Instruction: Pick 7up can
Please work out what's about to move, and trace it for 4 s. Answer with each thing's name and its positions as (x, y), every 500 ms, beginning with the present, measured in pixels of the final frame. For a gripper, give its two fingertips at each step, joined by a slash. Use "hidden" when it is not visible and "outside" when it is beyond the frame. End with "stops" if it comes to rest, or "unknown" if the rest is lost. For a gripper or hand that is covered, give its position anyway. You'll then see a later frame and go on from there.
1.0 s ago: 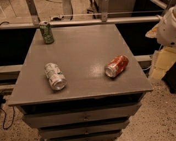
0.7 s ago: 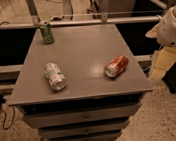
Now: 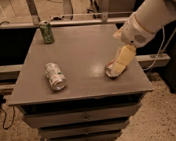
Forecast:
white 7up can: (55, 76) (55, 76) (55, 76) (55, 76) (54, 77) (55, 74) (57, 70) (59, 63) (65, 48)
robot gripper: (115, 75)/(114, 36) (85, 74)/(90, 38) (58, 75)/(71, 42) (48, 83)/(63, 53) (44, 88)/(61, 62) (49, 84)/(61, 63) (53, 81)/(62, 64) (59, 74)/(64, 61) (64, 59)/(71, 46)

